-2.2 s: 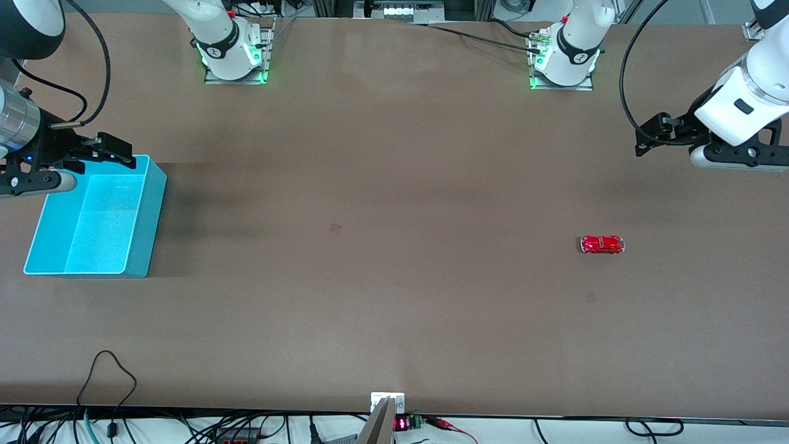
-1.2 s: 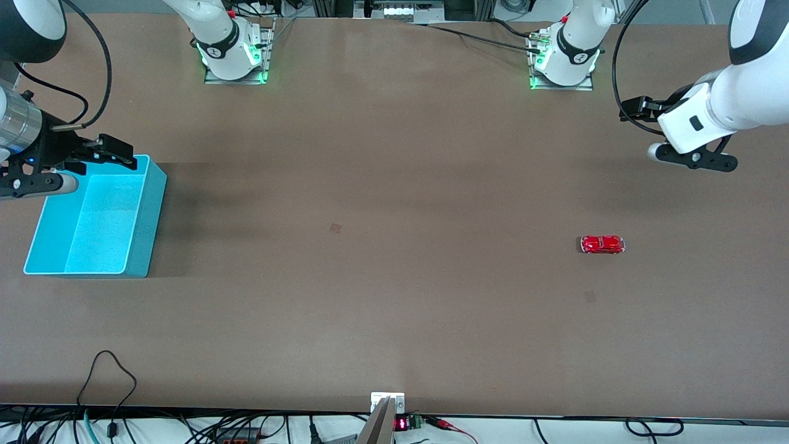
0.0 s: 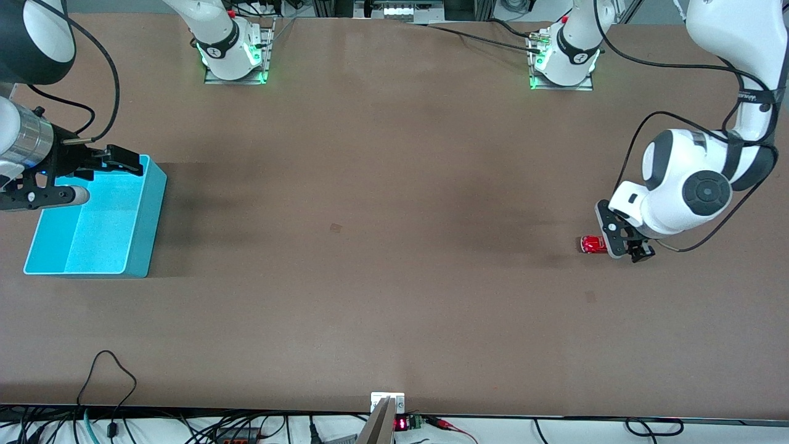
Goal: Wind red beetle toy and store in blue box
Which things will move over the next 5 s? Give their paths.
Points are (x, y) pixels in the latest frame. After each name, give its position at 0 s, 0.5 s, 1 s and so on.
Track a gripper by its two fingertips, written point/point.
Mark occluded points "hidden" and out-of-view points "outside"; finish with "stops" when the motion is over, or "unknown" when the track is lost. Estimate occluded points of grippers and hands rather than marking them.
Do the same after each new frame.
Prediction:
red beetle toy car: (602, 244) (602, 244) (602, 244) (602, 244) (605, 244) (639, 244) (657, 244) (629, 243) (517, 236) (389, 228) (260, 220)
robot's left gripper: (614, 217)/(626, 250) (601, 224)/(608, 255) (604, 230)/(609, 256) (604, 237)/(607, 251) (607, 236)/(609, 251) (639, 235)/(642, 250) (659, 236)/(662, 251) (661, 236)/(666, 261) (681, 219)/(691, 253) (706, 198)/(727, 234) (715, 174)/(748, 209)

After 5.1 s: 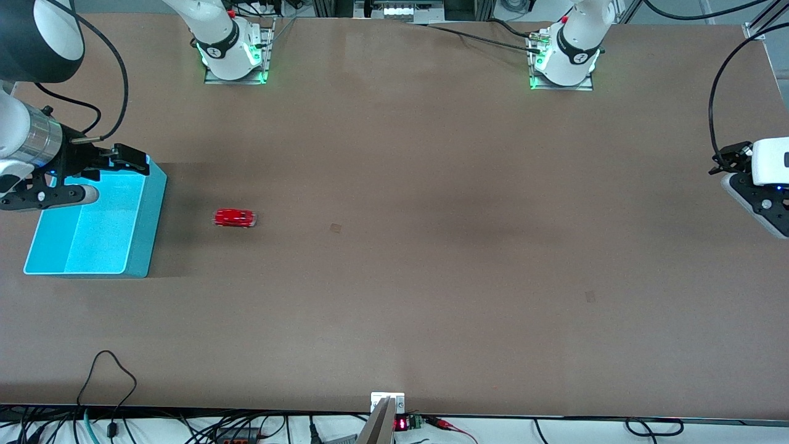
red beetle toy car: (235, 218) (191, 214) (182, 213) (182, 213) (182, 213) (182, 213) (182, 213) (182, 213) (182, 213) (182, 216) (175, 221)
robot's left gripper: (715, 171)/(751, 204) (690, 167)/(735, 192) (678, 177)/(729, 182) (665, 188)/(713, 189) (658, 146)/(706, 148) (661, 147)/(710, 151) stops
robot's right gripper: (101, 177)/(146, 172) (102, 177)/(146, 172) (104, 178)/(148, 172) (124, 172)/(164, 162) (162, 174)/(194, 158) (159, 201)/(178, 172) (172, 220)/(183, 190) (178, 225)/(186, 196) (176, 229)/(184, 200) (181, 225)/(185, 211) (172, 230)/(179, 217)

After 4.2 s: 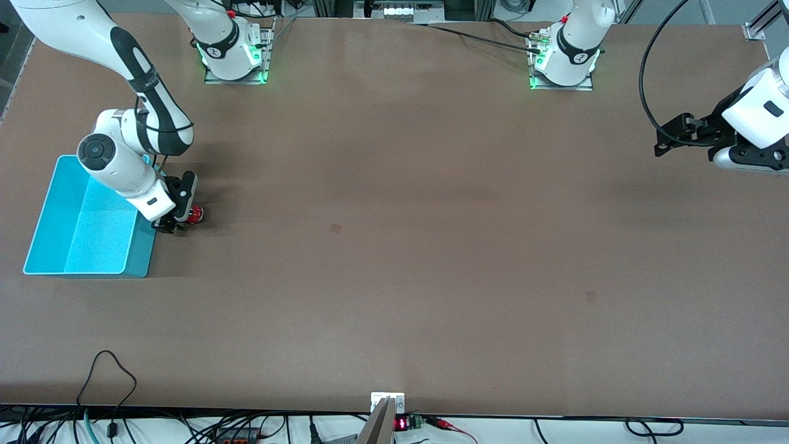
red beetle toy car: (182, 213) (181, 218) (169, 223) (125, 214) (108, 202) (117, 200) (126, 196) stops
robot's right gripper: (179, 229)/(186, 204) (180, 227)/(184, 213) (164, 231)/(174, 218) (121, 221)/(138, 212) (104, 205)/(120, 203) (110, 202)/(125, 202) (119, 199)/(133, 199) (115, 198)/(137, 198) (80, 199)/(114, 197) (48, 179)/(90, 172) (53, 129)/(102, 126)

